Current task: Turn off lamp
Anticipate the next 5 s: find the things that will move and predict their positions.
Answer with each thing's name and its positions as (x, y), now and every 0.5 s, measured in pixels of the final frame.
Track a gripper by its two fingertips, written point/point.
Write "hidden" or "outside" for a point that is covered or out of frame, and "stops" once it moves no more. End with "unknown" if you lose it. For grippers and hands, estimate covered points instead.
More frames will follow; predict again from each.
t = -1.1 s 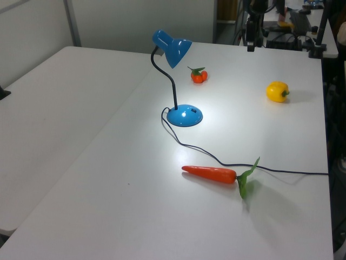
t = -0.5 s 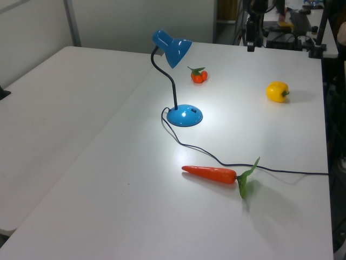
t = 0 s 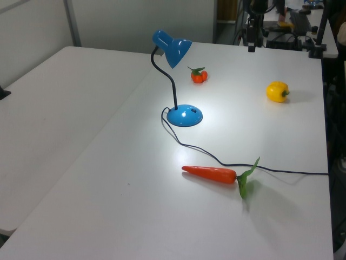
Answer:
gripper: (254, 43)/(251, 51) (253, 49)/(253, 50) (245, 61)/(245, 61) (232, 83)/(232, 83) (214, 102)/(214, 102) (202, 108)/(202, 108) (197, 109)/(196, 110) (198, 111)/(198, 111) (211, 113)/(211, 114) (229, 92)/(229, 92) (237, 65)/(237, 65)

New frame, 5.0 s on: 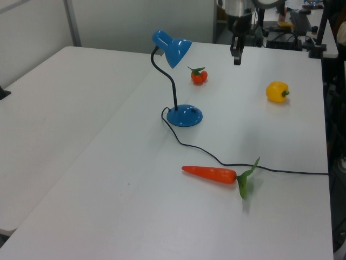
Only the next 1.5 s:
gripper: (237, 64)/(237, 64) (246, 53)/(246, 53) (249, 51)/(247, 55) (252, 41)/(246, 53)

